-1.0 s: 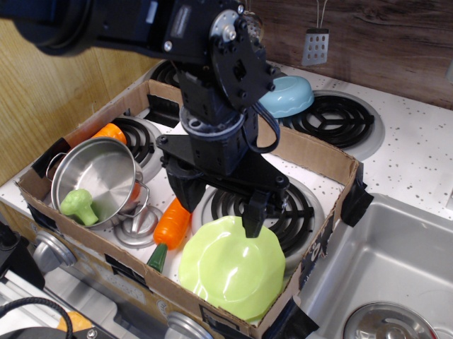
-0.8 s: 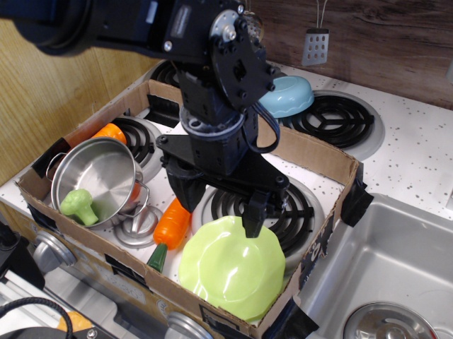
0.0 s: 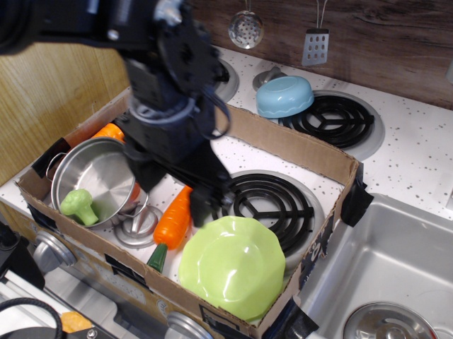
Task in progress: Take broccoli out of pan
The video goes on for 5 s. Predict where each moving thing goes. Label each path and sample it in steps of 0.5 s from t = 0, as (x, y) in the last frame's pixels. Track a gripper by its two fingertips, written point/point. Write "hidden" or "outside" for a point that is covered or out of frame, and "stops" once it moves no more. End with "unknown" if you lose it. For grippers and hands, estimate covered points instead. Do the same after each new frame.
green toy broccoli: (79, 206) (79, 206) (79, 206) (79, 206) (78, 207) (76, 207) (75, 208) (77, 204) (89, 166) (125, 128) (155, 111)
black robot gripper: (147, 191)/(200, 226) (92, 170)/(136, 205) (47, 179)/(88, 214) (50, 186)/(83, 219) (58, 192)/(88, 222) (64, 196)/(94, 224) (66, 198)/(97, 225) (77, 201)/(96, 220) (92, 171)/(111, 188) (127, 136)/(144, 152) (157, 120)/(172, 136)

